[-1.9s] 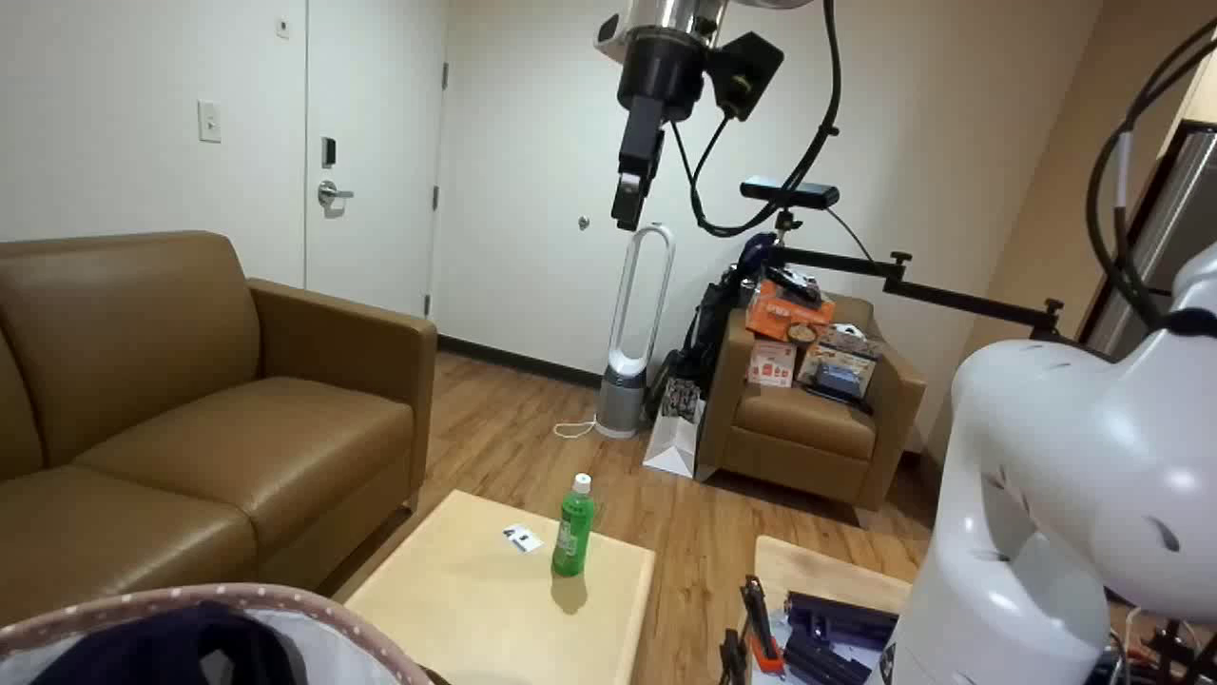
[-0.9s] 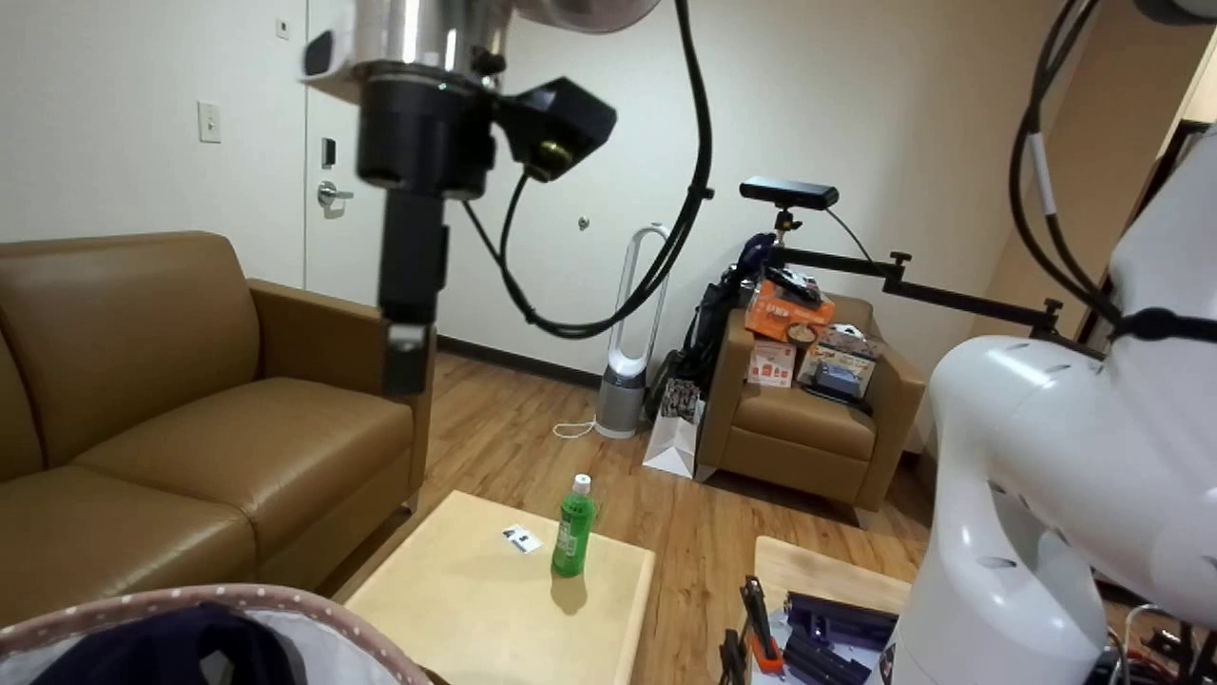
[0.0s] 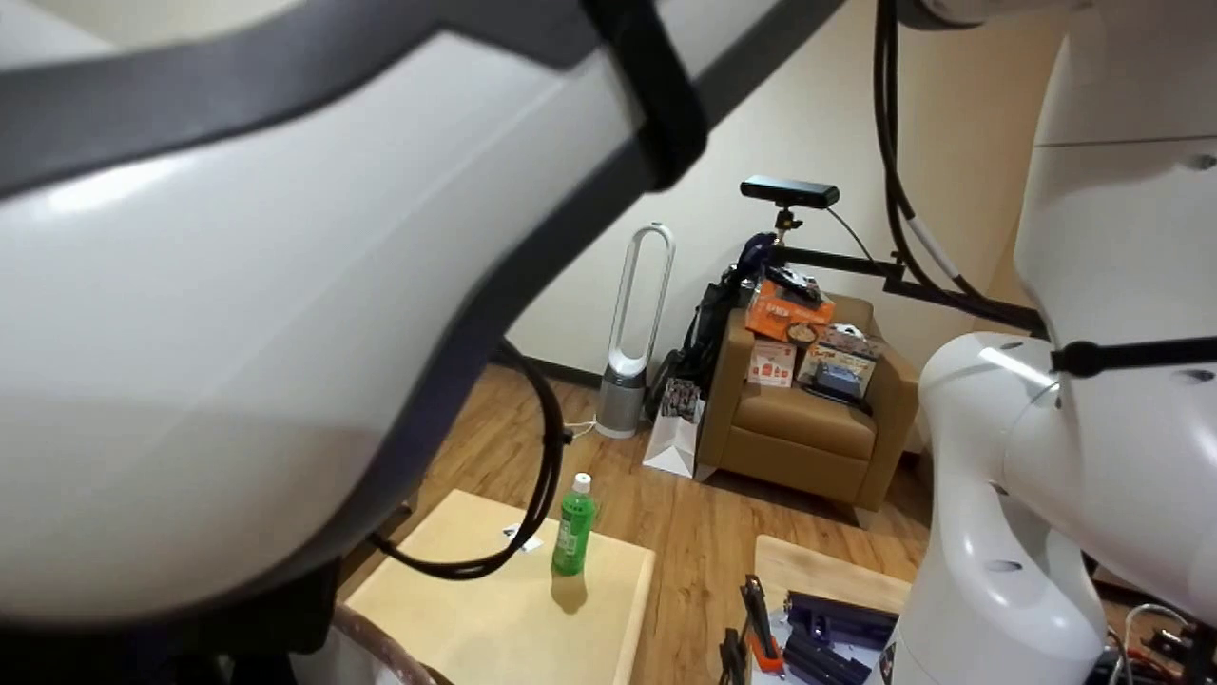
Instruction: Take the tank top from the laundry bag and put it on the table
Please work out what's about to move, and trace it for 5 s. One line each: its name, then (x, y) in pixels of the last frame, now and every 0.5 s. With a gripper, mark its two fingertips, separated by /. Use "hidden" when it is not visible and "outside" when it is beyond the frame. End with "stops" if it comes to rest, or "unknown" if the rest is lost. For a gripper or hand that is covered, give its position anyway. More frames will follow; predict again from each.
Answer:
dark navy tank top: hidden hidden hidden hidden (213, 672) (179, 646) (208, 570) (275, 524) (346, 515) (417, 507) (443, 498)
gripper: outside outside outside outside outside (129, 683)/outside (289, 471)/(287, 482) (445, 372)/(440, 378) (526, 390)/(521, 394) (529, 418)/(522, 421) (489, 410)/(481, 412)

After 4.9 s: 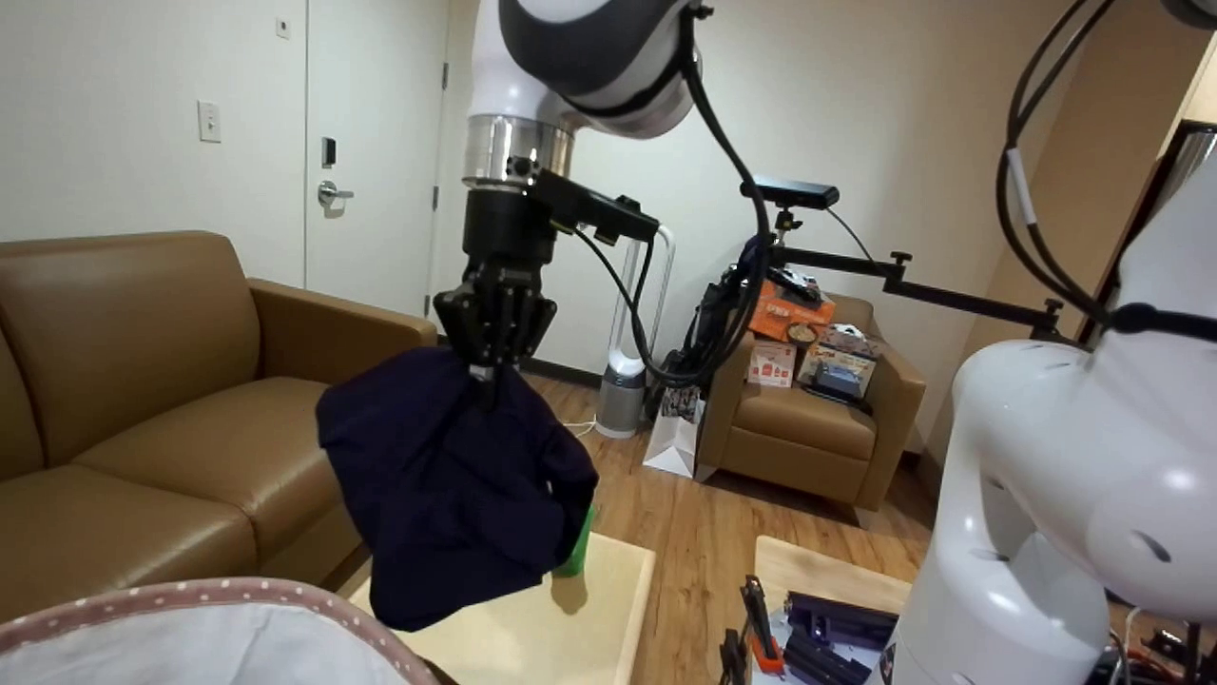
dark navy tank top: (456, 483) (406, 537) (386, 594) (421, 637) (435, 653) (441, 663) (428, 647) (415, 631) (425, 646) (434, 661) (439, 664)
gripper: (496, 406)/(488, 408) (447, 463)/(438, 464) (402, 543)/(394, 545) (425, 614)/(416, 617) (459, 660)/(450, 663) (439, 653)/(430, 658) (436, 644)/(428, 648) (423, 607)/(416, 612) (429, 649)/(423, 655) (420, 664)/(415, 670) (410, 670)/outside

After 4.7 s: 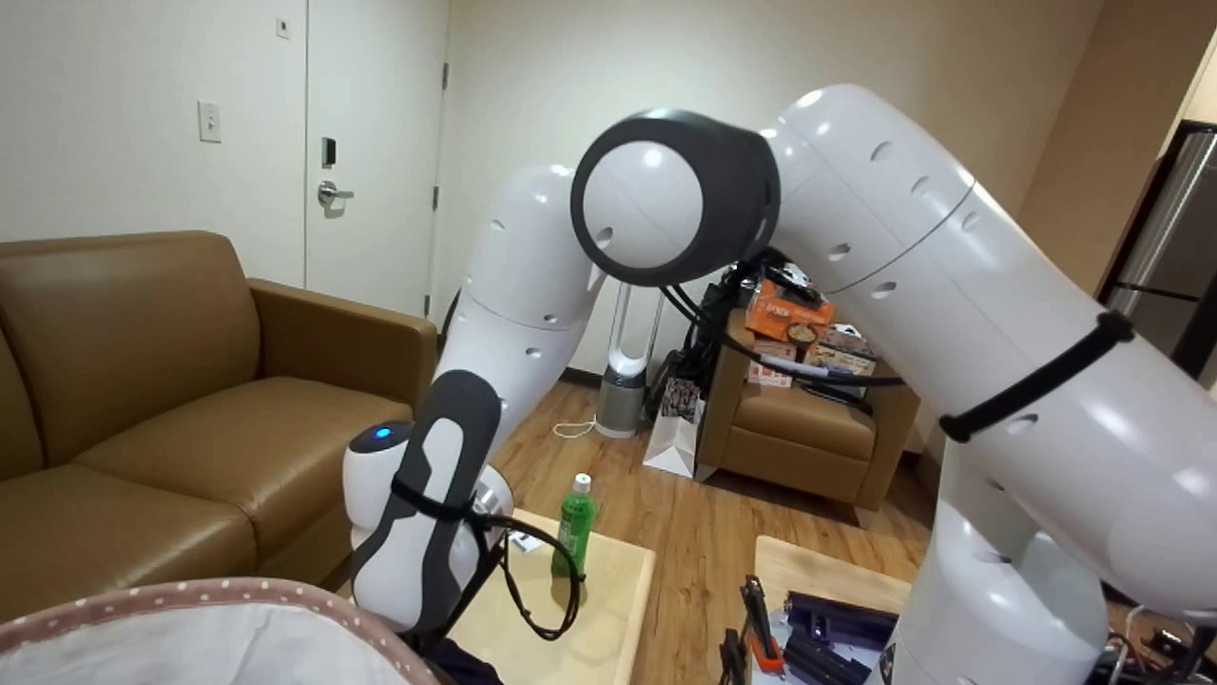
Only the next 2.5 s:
gripper: (414, 668)/(409, 674) (422, 664)/outside (461, 568)/(422, 611) (490, 430)/(455, 469) (429, 331)/(376, 360) (393, 324)/(327, 352)

